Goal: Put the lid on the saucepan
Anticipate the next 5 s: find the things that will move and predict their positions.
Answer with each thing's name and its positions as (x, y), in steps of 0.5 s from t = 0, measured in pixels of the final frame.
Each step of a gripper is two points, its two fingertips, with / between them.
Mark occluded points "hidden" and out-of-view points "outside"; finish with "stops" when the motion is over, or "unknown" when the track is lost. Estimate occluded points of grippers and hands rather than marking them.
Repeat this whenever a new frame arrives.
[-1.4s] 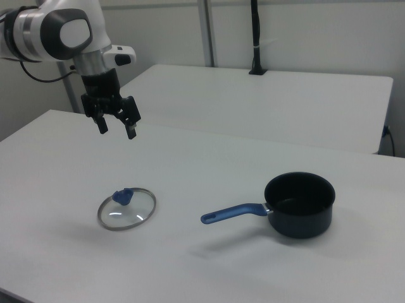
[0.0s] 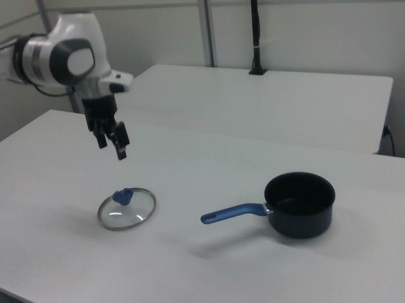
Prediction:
glass lid with blue knob: (127, 208) (127, 207) (127, 206) (127, 206) (127, 206) (127, 206) (129, 203) (147, 181) (182, 166) (244, 160) (272, 167)
robot gripper: (103, 147)/(122, 158) (112, 167)/(124, 179) (120, 187)/(126, 198) (117, 183)/(122, 195) (118, 185)/(123, 198) (119, 189)/(125, 202) (123, 189)/(129, 202) (139, 170)/(149, 179) (171, 156)/(185, 162) (229, 151)/(250, 154) (256, 160)/(280, 161)

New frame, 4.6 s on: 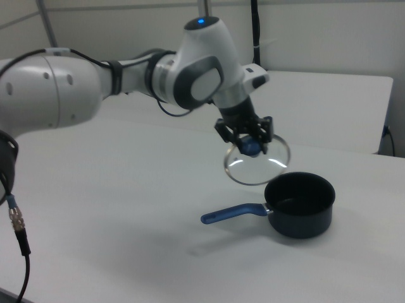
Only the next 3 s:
glass lid with blue knob: (257, 158) (276, 169) (296, 180) (298, 184) (298, 187) (299, 191) (299, 191)
robot gripper: (242, 150)/(265, 153) (260, 162)/(284, 163) (279, 175)/(304, 174) (261, 164)/(287, 164) (237, 150)/(265, 152) (214, 136)/(243, 139) (148, 126)/(173, 131)

